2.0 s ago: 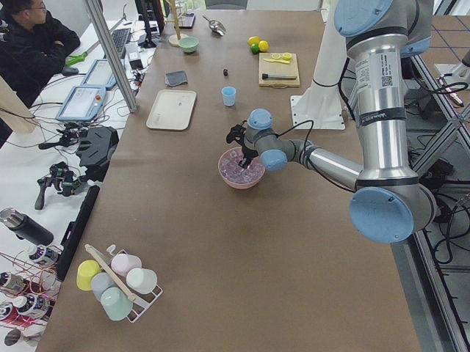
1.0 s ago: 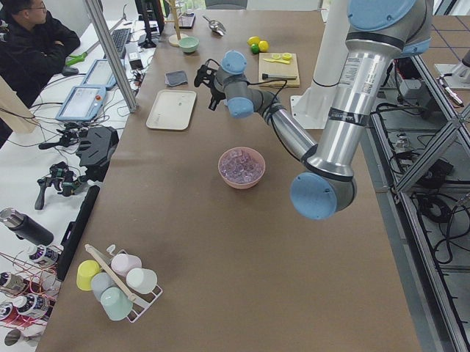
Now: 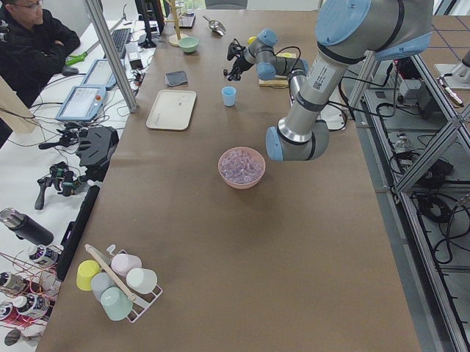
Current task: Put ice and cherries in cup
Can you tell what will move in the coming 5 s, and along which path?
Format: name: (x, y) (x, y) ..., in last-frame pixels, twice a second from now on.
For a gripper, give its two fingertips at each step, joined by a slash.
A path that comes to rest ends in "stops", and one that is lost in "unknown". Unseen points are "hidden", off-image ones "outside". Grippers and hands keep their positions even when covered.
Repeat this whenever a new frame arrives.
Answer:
clear ice cube: (230, 80) (229, 85) (228, 90) hidden hidden hidden hidden hidden hidden hidden hidden
robot's left gripper: (228, 81)/(229, 78) (226, 87)/(226, 84) (226, 90)/(227, 83) (228, 87)/(230, 74) (223, 82)/(226, 69) (207, 88)/(212, 74) (202, 94)/(205, 79) (203, 98)/(205, 84) stops
robot's right gripper: outside outside outside outside (228, 8)/(228, 4) (226, 32)/(223, 28) (230, 57)/(225, 52) (234, 68)/(224, 63) (230, 68)/(219, 63) (225, 70)/(214, 66) (225, 71)/(215, 67)

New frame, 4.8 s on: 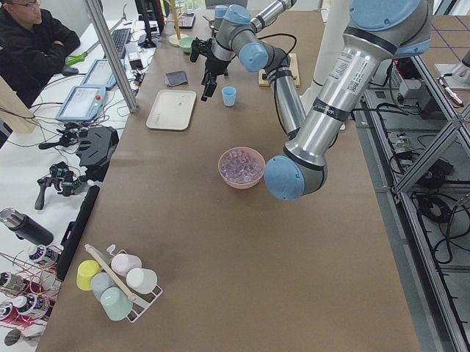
robot's left gripper: (203, 101)/(204, 87) (203, 101)/(204, 87) (203, 101)/(204, 87) (204, 100)/(204, 87) (204, 100)/(204, 87) (204, 101)/(204, 87) (203, 101)/(204, 88) (205, 116)/(207, 101) (208, 135)/(212, 120) (204, 145)/(209, 130) (203, 145)/(208, 130)
robot's right gripper: (225, 71)/(215, 67) (226, 72)/(217, 68) (226, 72)/(219, 69) (226, 71)/(221, 69) (223, 70)/(223, 70) (222, 66)/(222, 66) (219, 59)/(218, 59) (223, 72)/(223, 71) (227, 77)/(227, 77) (233, 86)/(233, 85) (234, 87)/(234, 87)

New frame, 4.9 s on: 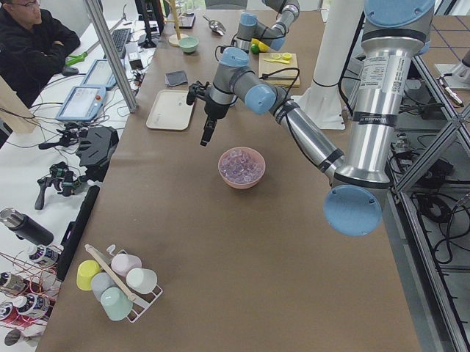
robot's left gripper: (203, 145)/(208, 130) (203, 145)/(208, 131) (203, 145)/(207, 130) (201, 146)/(205, 131) (198, 142)/(203, 127) (194, 148)/(199, 133) (199, 182)/(206, 166) (202, 221)/(208, 199) (197, 255)/(205, 227) (198, 265)/(206, 236) (200, 260)/(205, 232)
robot's right gripper: (234, 87)/(234, 87) (233, 86)/(233, 86) (232, 86)/(232, 86) (231, 87)/(230, 86) (231, 85)/(226, 80) (227, 64)/(224, 57) (223, 34)/(219, 25) (228, 8)/(225, 0) outside (244, 1)/outside (244, 4)/outside

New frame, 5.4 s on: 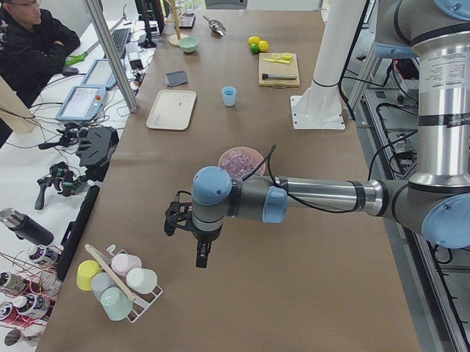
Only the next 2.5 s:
robot's right gripper: (243, 4)/outside (236, 2)/outside (232, 5)/outside stops

